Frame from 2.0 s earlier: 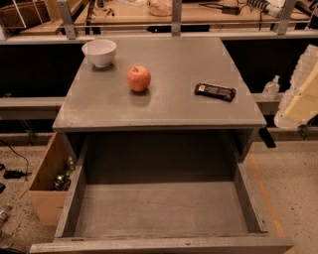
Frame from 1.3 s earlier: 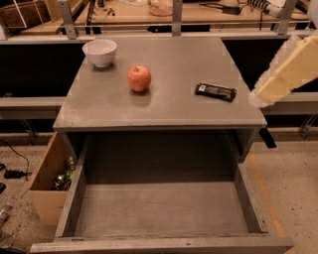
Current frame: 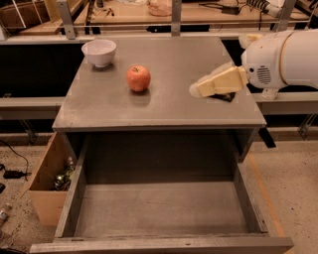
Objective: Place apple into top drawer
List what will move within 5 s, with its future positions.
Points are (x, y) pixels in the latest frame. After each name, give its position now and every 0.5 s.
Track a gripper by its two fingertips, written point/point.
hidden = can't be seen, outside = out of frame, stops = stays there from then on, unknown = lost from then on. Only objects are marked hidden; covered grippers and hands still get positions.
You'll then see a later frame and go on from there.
red apple: (139, 78) (139, 78) (139, 78) (139, 78) (139, 78) (139, 78) (139, 78) (137, 79) (131, 80) (126, 82) (126, 79)
robot gripper with yellow fingers: (193, 91)/(242, 40) (186, 86)/(233, 41) (179, 82)/(224, 42) (170, 77)/(213, 43) (156, 74)/(195, 42) (143, 79)/(179, 48) (129, 86)/(163, 54) (119, 90)/(149, 60) (117, 89)/(140, 66) (115, 88)/(130, 71) (116, 85)/(128, 70)

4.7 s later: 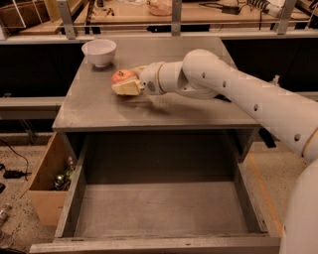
red apple: (124, 82) (126, 78) (133, 72) (142, 88) (150, 122) (165, 155) (175, 172) (181, 171) (183, 169) (180, 173) (179, 176)
robot gripper with yellow fingers: (114, 88)/(127, 73) (116, 84)/(129, 68) (122, 78)/(135, 61) (130, 95)/(144, 76) (138, 131)/(152, 110) (154, 163)/(168, 143) (165, 179)/(180, 161) (172, 178)/(186, 160) (174, 177)/(187, 159) (172, 180)/(185, 162) (170, 182)/(184, 164)

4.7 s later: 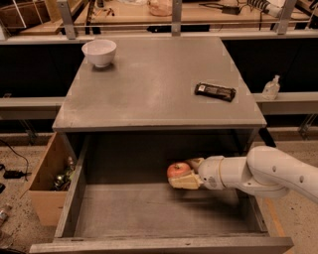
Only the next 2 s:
red apple: (179, 175) (179, 176) (178, 178) (178, 180) (179, 184)
robot gripper with yellow fingers: (171, 181)/(185, 163) (170, 183)/(184, 165) (169, 184)/(183, 167) (168, 188)/(184, 167) (166, 196)/(190, 162)

